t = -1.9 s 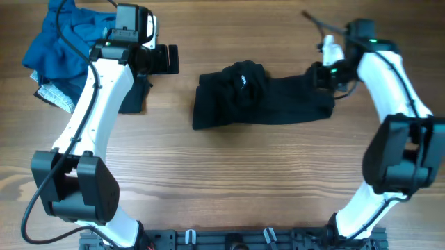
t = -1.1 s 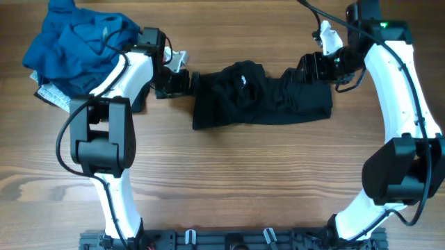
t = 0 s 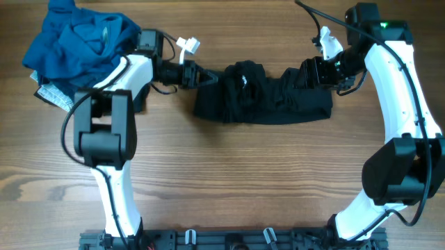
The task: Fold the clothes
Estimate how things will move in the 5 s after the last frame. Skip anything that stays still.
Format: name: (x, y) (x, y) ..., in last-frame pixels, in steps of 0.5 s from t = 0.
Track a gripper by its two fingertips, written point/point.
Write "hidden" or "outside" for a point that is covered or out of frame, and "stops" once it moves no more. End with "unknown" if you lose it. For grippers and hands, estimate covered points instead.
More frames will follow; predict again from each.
black garment with white logo: (261, 96) (235, 85) (251, 89) (264, 93) (264, 93) (264, 93) (264, 93) (264, 93) (265, 92) (267, 89) (271, 88)
robot's left gripper: (218, 78)/(218, 78) (192, 55)/(192, 55) (291, 83)/(291, 83) (311, 76)/(329, 98) (205, 7)/(233, 13) (202, 19)/(230, 25) (197, 17)/(226, 23) (193, 21)/(223, 25) (191, 20)/(222, 24) (189, 24)/(220, 27) (186, 36)/(217, 37)
robot's right gripper: (295, 86)/(317, 87) (295, 85)/(317, 86) (368, 31)/(397, 36) (393, 32)/(424, 38) (313, 73)/(335, 67) (277, 82)/(292, 71) (277, 72)/(278, 72) (305, 72)/(317, 71) (282, 94)/(284, 94) (302, 69)/(302, 69) (301, 79)/(314, 83)

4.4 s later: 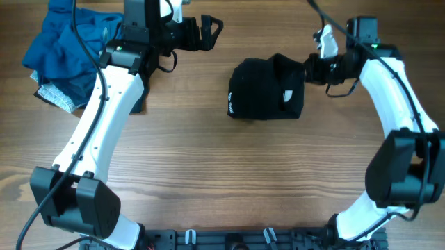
black garment with white logo: (266, 89) (270, 88) (274, 88) (278, 87) (279, 91) (280, 91) (266, 85) (244, 75) (243, 74) (248, 61) (220, 31)
robot's left gripper: (191, 21)/(222, 25) (185, 31)/(217, 33) (186, 37)/(217, 37) (186, 37)/(217, 37) (188, 36)/(219, 39) (303, 83)/(329, 106) (263, 103)/(290, 117) (266, 84)/(291, 106) (268, 81)/(290, 100) (261, 84)/(262, 84) (206, 0)/(207, 0)
robot's right gripper: (295, 73)/(295, 73) (309, 75)/(321, 80) (275, 92)/(276, 92) (306, 85)/(306, 85) (315, 88)/(331, 101) (427, 67)/(439, 97) (421, 67)/(432, 98) (421, 67)/(433, 97) (421, 67)/(432, 97) (422, 67)/(433, 97) (419, 64)/(430, 94)

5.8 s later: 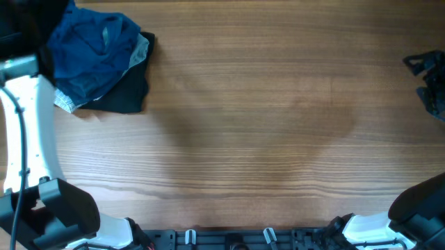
black garment with white logo: (31, 14) (47, 25) (89, 26) (94, 29) (100, 33) (103, 37) stops
robot's left gripper: outside outside (132, 21)/(135, 24) (127, 27)/(157, 45) outside (89, 38)/(119, 27) (89, 42)/(120, 31) (45, 14)/outside stops
robot's right gripper: (406, 60)/(419, 88) (404, 60)/(417, 88) (403, 57)/(416, 85) (404, 56)/(417, 84) (404, 56)/(418, 83) (405, 55)/(418, 83) (405, 55)/(419, 82) (381, 35)/(412, 42) (298, 44)/(333, 18) (315, 55)/(358, 33) (326, 103)/(371, 95)

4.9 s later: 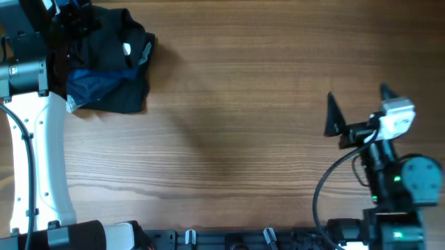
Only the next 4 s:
robot's left gripper: (46, 14)/outside (46, 14)/outside (46, 14)/outside (46, 14)/outside (46, 15)/(88, 0) (50, 38)/(96, 27) (105, 113)/(140, 110) (117, 129)/(151, 129) (121, 133)/(153, 132)
robot's right gripper: (332, 93)/(381, 84) (314, 124)/(352, 119) (312, 129)/(348, 126) stops

